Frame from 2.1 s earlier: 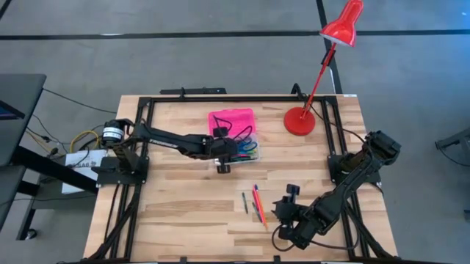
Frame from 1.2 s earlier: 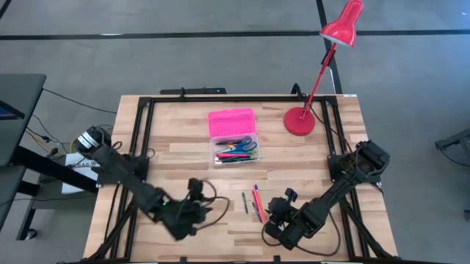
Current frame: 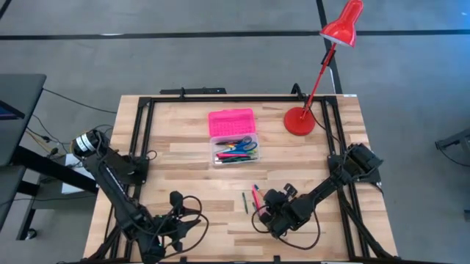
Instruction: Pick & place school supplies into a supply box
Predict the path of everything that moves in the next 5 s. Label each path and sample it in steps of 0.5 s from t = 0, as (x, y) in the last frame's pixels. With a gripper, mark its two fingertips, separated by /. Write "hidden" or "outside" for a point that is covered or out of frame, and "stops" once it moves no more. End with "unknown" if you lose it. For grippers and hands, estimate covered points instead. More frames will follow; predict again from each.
orange pencil with blue eraser: (269, 202) (273, 198) (275, 194) (275, 193) (275, 193) (274, 194) (273, 191) (264, 178) (250, 163) (246, 156) (242, 150)
robot's left gripper: (202, 212)/(202, 219) (202, 212)/(202, 220) (201, 212)/(201, 220) (200, 211)/(200, 218) (199, 211)/(199, 219) (199, 211)/(199, 219) (199, 210)/(199, 218) (197, 208)/(198, 216) (197, 207)/(197, 214) (192, 204)/(192, 212) (190, 204)/(191, 212)
robot's right gripper: (269, 202)/(272, 198) (273, 197)/(273, 197) (277, 192)/(277, 192) (277, 196)/(277, 195) (276, 195)/(276, 194) (276, 190)/(276, 190) (277, 188)/(277, 188) (268, 179)/(268, 179) (242, 152)/(242, 152) (233, 142)/(233, 142) (237, 147)/(237, 146)

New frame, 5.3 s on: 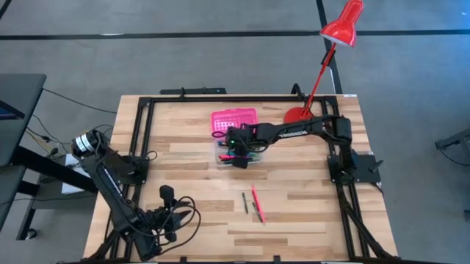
robot's left gripper: (191, 202)/(192, 210) (192, 201)/(192, 209) (193, 201)/(195, 208) (201, 196)/(202, 203) (206, 193)/(207, 200) (211, 201)/(210, 209) (212, 222)/(209, 229) (237, 206)/(234, 212) (249, 197)/(245, 203) (247, 197)/(244, 202) (244, 197)/(241, 202)
robot's right gripper: (236, 150)/(236, 147) (239, 158)/(240, 153) (257, 187)/(258, 181) (270, 198)/(271, 192) (271, 219)/(270, 212) (267, 218)/(267, 212) (266, 217)/(266, 211) (265, 219)/(265, 213) (270, 225)/(270, 218) stops

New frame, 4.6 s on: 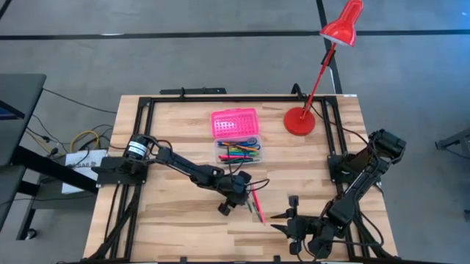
dark green crayon: (248, 203) (247, 204) (247, 204) (247, 205) (247, 204) (246, 203) (240, 203) (232, 204) (232, 204) hidden hidden
robot's left gripper: (247, 196)/(244, 202) (244, 197)/(241, 202) (239, 199)/(236, 204) (238, 199)/(236, 204) (238, 199)/(236, 204) (235, 202)/(234, 204) (228, 204)/(228, 205) (221, 204)/(221, 206) (223, 202)/(222, 206) (221, 202)/(221, 202) (217, 200)/(217, 201)

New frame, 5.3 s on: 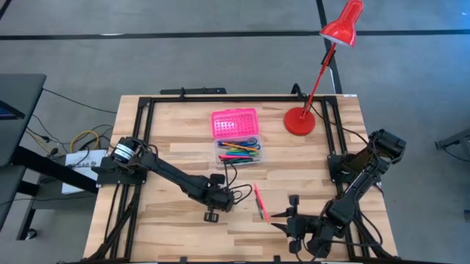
green crayon: (259, 210) (259, 210) (259, 210) (259, 210) (259, 210) (259, 210) (259, 210) (259, 210) (257, 210) (256, 211) (246, 220)
red crayon: (258, 200) (258, 200) (258, 200) (258, 200) (258, 200) (258, 200) (258, 200) (258, 200) (256, 201) (254, 202) (242, 208)
robot's left gripper: (218, 199)/(217, 201) (219, 196)/(219, 197) (226, 177)/(226, 178) (228, 148)/(228, 148) (229, 144)/(230, 150) (225, 180)/(224, 187) (210, 201)/(212, 208) (205, 203)/(208, 210) stops
robot's right gripper: (271, 223)/(271, 216) (271, 222)/(271, 216) (271, 223)/(271, 216) (271, 222)/(271, 216) (271, 222)/(271, 216) (268, 211)/(269, 206) (263, 208)/(265, 203) (265, 212)/(267, 207) (264, 212)/(266, 207) (264, 215)/(266, 210) (264, 210)/(266, 206)

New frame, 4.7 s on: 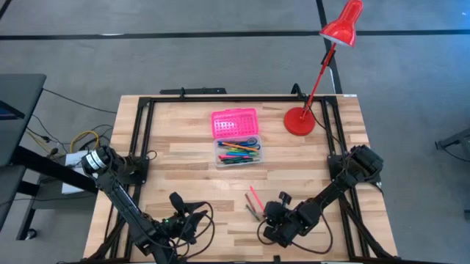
green crayon: (253, 213) (242, 224) (234, 230) (231, 233) (233, 227) (239, 213) (242, 204) (245, 196) (243, 197) (241, 199) (239, 201)
red crayon: (250, 203) (236, 210) (228, 216) (225, 219) hidden (237, 205) (242, 200) (247, 194) (249, 197) (250, 200) (250, 201)
robot's left gripper: (205, 202)/(208, 209) (205, 204)/(207, 211) (219, 228)/(217, 236) (233, 233)/(230, 240) (237, 221)/(235, 228) (240, 218)/(237, 225) (238, 199)/(236, 206) (233, 202)/(231, 209) (230, 209)/(227, 216) stops
robot's right gripper: (263, 215)/(266, 210) (264, 208)/(267, 203) (266, 206)/(267, 201) (266, 207)/(268, 202) (267, 209)/(268, 204) (267, 208)/(268, 204) (266, 207)/(268, 202) (269, 210)/(271, 206) (275, 208)/(276, 208) stops

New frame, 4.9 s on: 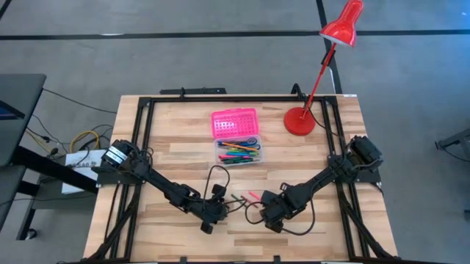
pink pen: (267, 202) (267, 202) (267, 202) (267, 200) (268, 198) (267, 195) (258, 180) (246, 159) (241, 153) stops
robot's left gripper: (230, 208)/(228, 215) (231, 208)/(229, 215) (230, 211)/(228, 218) (226, 218)/(224, 225) (222, 215)/(220, 222) (218, 207)/(216, 214) (212, 197)/(212, 204) (212, 196)/(212, 203) (209, 198)/(209, 204) (209, 198)/(210, 204) (212, 201)/(213, 208)
robot's right gripper: (275, 210)/(276, 208) (275, 211)/(276, 208) (275, 211)/(277, 208) (278, 209)/(278, 209) (278, 207)/(278, 206) (277, 199)/(277, 199) (270, 190)/(270, 190) (257, 158)/(257, 158) (250, 155)/(250, 155) (250, 155)/(251, 153) (253, 170)/(254, 166)

